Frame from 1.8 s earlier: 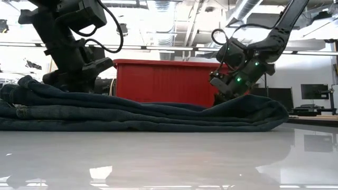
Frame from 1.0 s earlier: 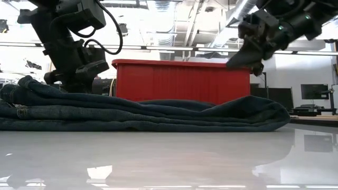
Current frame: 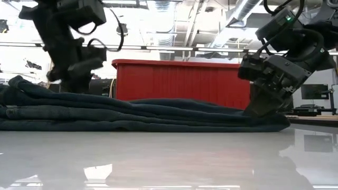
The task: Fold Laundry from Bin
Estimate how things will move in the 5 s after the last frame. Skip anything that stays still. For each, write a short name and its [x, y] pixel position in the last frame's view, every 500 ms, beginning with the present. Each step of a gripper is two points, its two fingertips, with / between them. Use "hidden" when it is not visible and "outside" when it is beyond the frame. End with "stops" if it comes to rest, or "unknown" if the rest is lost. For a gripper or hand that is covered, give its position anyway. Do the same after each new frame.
robot's left gripper: [93, 103]/[93, 103] [122, 70]/[123, 69] [146, 63]/[153, 55] [174, 75]/[183, 62] [197, 95]/[207, 87] [207, 120]/[217, 118] [207, 121]/[216, 120] [209, 122]/[217, 120] [209, 122]/[217, 121] [202, 87]/[209, 84] [179, 104]/[181, 104]
robot's right gripper: [250, 138]/[250, 138] [241, 91]/[241, 95] [251, 88]/[258, 101] [250, 99]/[260, 108] [248, 97]/[256, 107] [248, 99]/[257, 108] [250, 102]/[260, 111] [248, 117]/[262, 126] [252, 132]/[260, 137] [257, 135]/[259, 136] [256, 135]/[257, 135]

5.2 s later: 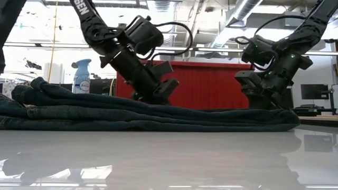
dark blue jeans: [139, 114] [140, 114] [140, 114] [140, 115] [156, 114] [183, 107] [176, 101] [172, 101] [185, 97] [198, 92] [209, 88]
robot's left gripper: [173, 112]/[173, 112] [178, 95]/[178, 95] [151, 78]/[151, 78] [124, 109]/[124, 109] [135, 121]/[135, 121] [158, 116]/[158, 116] [175, 103]/[175, 103] [182, 92]/[182, 92] [204, 107]/[204, 107] [237, 93]/[237, 93] [229, 85]/[229, 85]
robot's right gripper: [255, 133]/[256, 134] [253, 128]/[254, 129] [253, 128]/[254, 129] [252, 127]/[253, 128] [260, 107]/[262, 108] [256, 76]/[257, 77] [237, 54]/[238, 55] [236, 57]/[237, 59] [236, 42]/[237, 44] [231, 37]/[232, 39] [239, 38]/[240, 40]

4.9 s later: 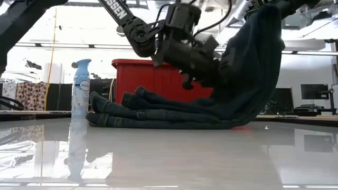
dark blue jeans: [209, 88] [210, 89] [212, 89] [208, 89] [201, 87] [190, 87] [178, 87] [179, 86] [181, 86] [201, 86] [213, 87]
robot's left gripper: [233, 81]/[233, 81] [209, 92]/[209, 92] [206, 93]/[206, 93] [208, 104]/[208, 104] [209, 106]/[209, 106] [208, 106]/[208, 106] [174, 85]/[174, 85] [137, 85]/[137, 85] [106, 113]/[106, 113] [133, 121]/[133, 121] [161, 121]/[161, 121]
robot's right gripper: [235, 37]/[236, 39] [254, 41]/[255, 42] [254, 42]/[255, 43] [251, 42]/[252, 44] [229, 36]/[230, 38] [201, 30]/[202, 32] [205, 33]/[206, 35] [205, 33]/[206, 35] [205, 33]/[206, 35] [204, 32]/[205, 34] [198, 29]/[198, 31]

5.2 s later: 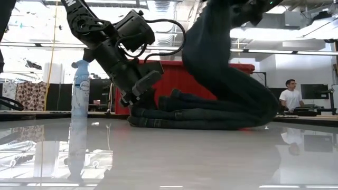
dark blue jeans: [212, 87] [206, 93] [205, 95] [205, 97] [205, 97] [205, 98] [205, 98] [204, 99] [201, 103] [202, 105] [202, 108]
robot's left gripper: [162, 120]/[162, 120] [163, 119]/[163, 119] [166, 117]/[166, 117] [168, 115]/[168, 115] [168, 115]/[168, 115] [167, 116]/[167, 116] [167, 116]/[167, 116] [167, 108]/[167, 108] [147, 52]/[147, 52] [176, 51]/[176, 51] [171, 96]/[171, 96]
robot's right gripper: [187, 33]/[187, 35] [175, 49]/[176, 51] [172, 58]/[173, 60] [171, 56]/[173, 65] [169, 46]/[172, 65] [165, 35]/[167, 54] [200, 60]/[200, 67] [199, 88]/[199, 88] [199, 103]/[199, 103] [197, 102]/[197, 102] [191, 95]/[192, 95]

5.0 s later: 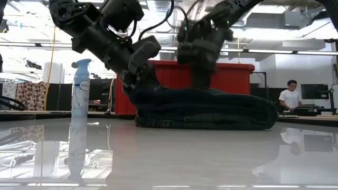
dark blue jeans: [202, 108] [202, 108] [198, 108] [189, 109] [189, 109] [190, 109] [189, 108] [190, 109] [190, 111] [187, 112] [185, 112]
robot's left gripper: [171, 96]/[171, 96] [170, 97]/[170, 97] [167, 101]/[167, 101] [168, 62]/[168, 62] [174, 68]/[174, 68] [175, 97]/[175, 97] [173, 111]/[173, 111] [182, 65]/[182, 65] [170, 92]/[170, 92] [166, 118]/[166, 118] [164, 55]/[164, 55]
robot's right gripper: [191, 95]/[192, 95] [171, 82]/[171, 82] [170, 115]/[170, 115] [171, 86]/[171, 86] [196, 80]/[196, 80] [208, 114]/[208, 114] [209, 115]/[210, 115] [205, 69]/[205, 69] [204, 117]/[204, 117] [204, 115]/[204, 115] [225, 55]/[225, 56]

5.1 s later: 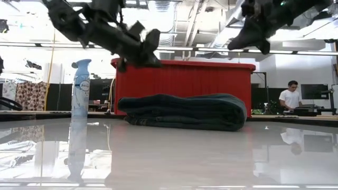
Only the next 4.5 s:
dark blue jeans: [185, 112] [185, 112] [171, 111] [137, 108] [120, 105] [120, 107] [117, 113] [112, 111] stops
robot's left gripper: [162, 62]/[162, 62] [219, 81]/[219, 81] [207, 126]/[207, 126] [62, 104]/[62, 104] [66, 22]/[66, 22] [110, 41]/[110, 41] [106, 74]/[106, 74] [116, 74]/[116, 74] [145, 51]/[145, 51] [159, 90]/[159, 90]
robot's right gripper: [228, 50]/[228, 50] [234, 50]/[234, 50] [236, 47]/[236, 48] [236, 44]/[237, 44] [227, 26]/[227, 27] [157, 10]/[157, 10] [127, 99]/[127, 100] [140, 96]/[140, 97] outside outside

